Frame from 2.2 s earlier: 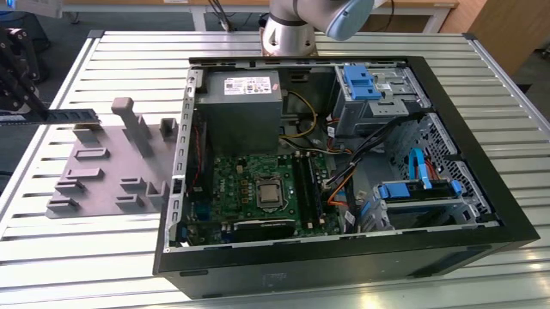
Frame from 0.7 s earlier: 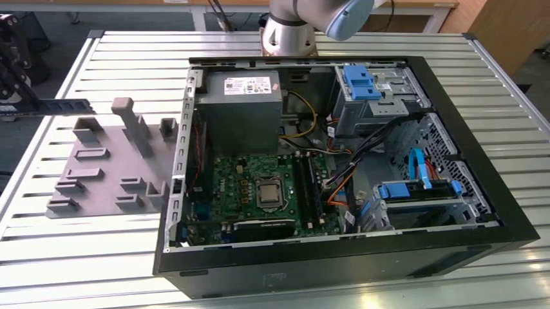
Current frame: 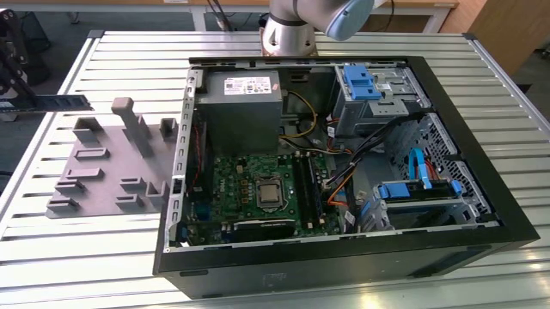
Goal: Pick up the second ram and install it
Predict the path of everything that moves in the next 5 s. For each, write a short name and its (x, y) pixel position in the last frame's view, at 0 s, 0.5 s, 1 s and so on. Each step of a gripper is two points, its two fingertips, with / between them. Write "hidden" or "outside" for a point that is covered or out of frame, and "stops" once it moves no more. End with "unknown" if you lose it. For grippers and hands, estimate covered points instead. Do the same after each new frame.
blue RAM stick: (31, 103) (30, 101) (29, 100) (29, 100) (33, 100) (37, 100) (41, 100) (45, 100) (49, 100) (53, 100) (57, 100)
gripper: (37, 109)/(36, 111) (35, 107)/(34, 109) (35, 107)/(33, 109) (36, 107)/(35, 109) (39, 107)/(38, 109) (43, 107)/(42, 109) (47, 107)/(46, 109) (51, 106)/(50, 109) (55, 106)/(54, 109) (59, 106)/(58, 109) (63, 106)/(62, 108)

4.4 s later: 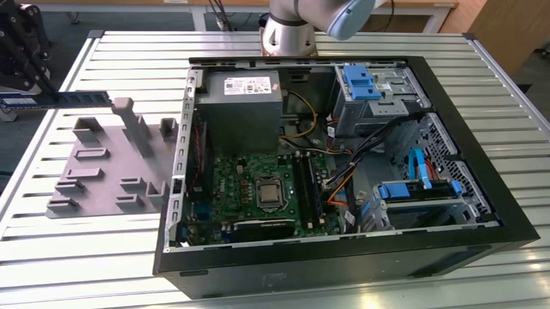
blue RAM stick: (52, 100) (56, 100) (60, 100) (64, 100) (68, 100) (72, 100) (76, 100) (79, 100) (83, 100) (86, 100) (89, 100)
gripper: (58, 106)/(57, 108) (62, 106)/(61, 108) (66, 106)/(65, 108) (70, 106)/(69, 108) (74, 106)/(73, 108) (77, 106)/(77, 108) (80, 106)/(79, 108) (84, 106)/(83, 108) (86, 106)/(85, 108) (89, 106)/(88, 108) (93, 106)/(92, 108)

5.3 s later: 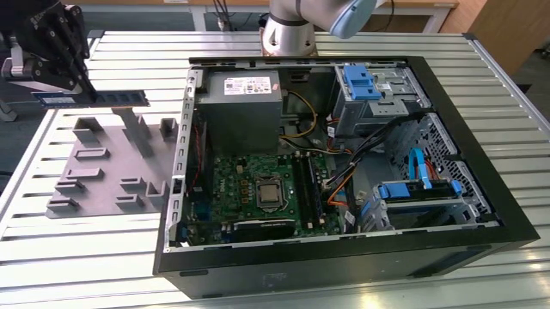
blue RAM stick: (91, 100) (93, 99) (95, 99) (97, 99) (98, 99) (99, 99) (101, 99) (103, 99) (106, 99) (109, 99) (113, 99)
gripper: (95, 106)/(94, 108) (97, 106)/(96, 108) (98, 106)/(98, 108) (100, 106)/(99, 108) (102, 106)/(101, 108) (103, 106)/(102, 108) (104, 106)/(103, 108) (106, 106)/(105, 108) (108, 106)/(107, 108) (111, 106)/(111, 108) (116, 105)/(115, 108)

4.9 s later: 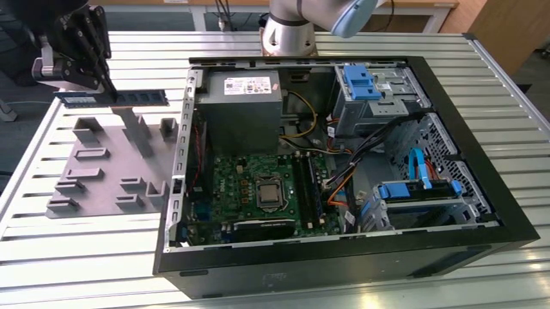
blue RAM stick: (112, 99) (117, 99) (123, 98) (128, 98) (133, 98) (140, 98) (146, 98) (152, 97) (158, 97) (165, 97) (172, 97)
gripper: (115, 105)/(114, 108) (120, 105)/(120, 108) (126, 105)/(125, 107) (130, 105)/(130, 107) (136, 105)/(135, 107) (143, 105)/(142, 107) (149, 105)/(148, 107) (154, 105)/(154, 107) (160, 105)/(160, 107) (166, 105)/(166, 107) (174, 105)/(173, 107)

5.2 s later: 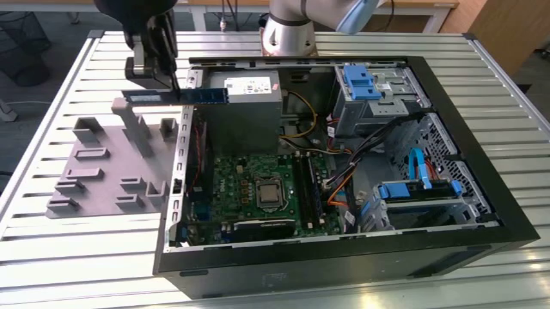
blue RAM stick: (175, 97) (182, 97) (189, 96) (196, 96) (202, 96) (209, 96) (216, 96) (220, 96) (220, 96) (222, 96) (225, 96)
gripper: (176, 105)/(176, 107) (183, 104)/(183, 106) (190, 104)/(189, 106) (196, 104)/(196, 106) (203, 104)/(203, 106) (210, 104)/(210, 106) (217, 104)/(217, 106) (219, 104)/(219, 106) (219, 104)/(219, 106) (220, 104)/(220, 106) (224, 104)/(224, 106)

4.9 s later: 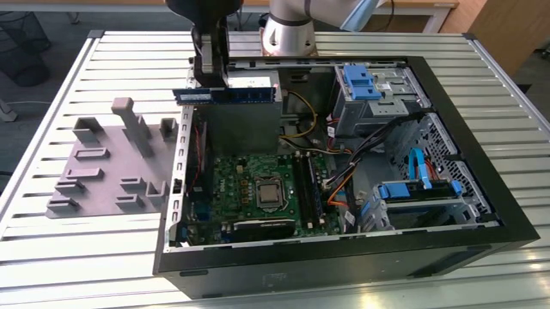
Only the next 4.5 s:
blue RAM stick: (224, 96) (229, 96) (235, 95) (241, 95) (247, 95) (253, 95) (259, 95) (265, 95) (273, 95) (278, 95)
gripper: (223, 104)/(223, 106) (228, 104)/(228, 106) (233, 103)/(233, 105) (240, 103)/(240, 105) (246, 103)/(246, 105) (252, 103)/(252, 105) (257, 103)/(257, 105) (262, 103)/(263, 105) (270, 103)/(270, 105) (279, 103)/(279, 105)

